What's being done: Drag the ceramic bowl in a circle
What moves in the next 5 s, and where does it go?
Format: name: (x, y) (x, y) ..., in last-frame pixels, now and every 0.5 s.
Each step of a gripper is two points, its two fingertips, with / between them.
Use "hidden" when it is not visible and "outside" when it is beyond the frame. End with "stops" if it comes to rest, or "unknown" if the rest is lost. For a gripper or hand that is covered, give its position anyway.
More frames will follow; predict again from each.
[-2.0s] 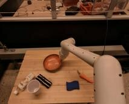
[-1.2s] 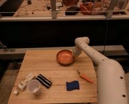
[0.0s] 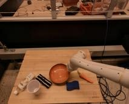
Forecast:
orange ceramic bowl: (59, 74) (53, 69) (55, 60) (65, 58) (68, 67) (65, 74) (55, 72) (53, 66) (61, 63) (69, 61) (69, 71)
robot's right gripper: (70, 72)/(70, 72) (62, 65)/(62, 65) (64, 58)/(63, 58) (74, 59)/(74, 59) (79, 66)/(78, 66) (76, 73)/(75, 73) (66, 69)/(65, 69) (62, 61)/(61, 61) (68, 57)/(68, 58) (78, 61)/(77, 61) (79, 69)/(78, 69)

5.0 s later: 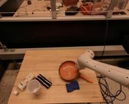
orange ceramic bowl: (69, 71) (60, 73) (53, 70) (54, 61) (63, 59) (70, 63) (69, 72) (57, 73) (50, 69) (52, 61) (62, 59)
black and white striped cloth: (44, 81) (43, 81) (43, 82) (43, 82) (43, 82) (43, 82) (43, 82) (42, 82) stops
robot's right gripper: (79, 69)/(78, 69) (71, 71)/(70, 71) (61, 66)/(61, 67) (62, 57)/(62, 58) (71, 57)/(71, 57) (81, 64)/(80, 64) (80, 71)/(79, 71) (67, 71)/(67, 71) (59, 64)/(58, 65) (60, 57)/(60, 57) (71, 56)/(70, 57)

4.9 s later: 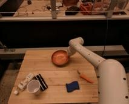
orange ceramic bowl: (60, 58) (67, 60) (68, 70) (58, 72) (54, 71) (57, 64) (61, 59) (68, 63) (69, 71) (57, 74) (50, 69)
robot's right gripper: (69, 56)/(68, 56) (76, 61)/(76, 61) (78, 69)/(77, 69) (73, 73)/(72, 73) (60, 67)/(59, 67) (60, 60)/(59, 60) (70, 56)/(69, 56) (79, 61)/(78, 61) (79, 70)/(79, 70) (69, 70)/(68, 71) (59, 64)/(58, 64)

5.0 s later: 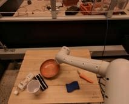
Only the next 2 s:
orange ceramic bowl: (50, 69) (57, 63) (64, 62) (69, 67) (68, 74)
robot's right gripper: (59, 64)/(58, 64) (63, 58)/(63, 58) (74, 59)/(74, 59) (79, 66)/(79, 67) (75, 73)/(74, 73)

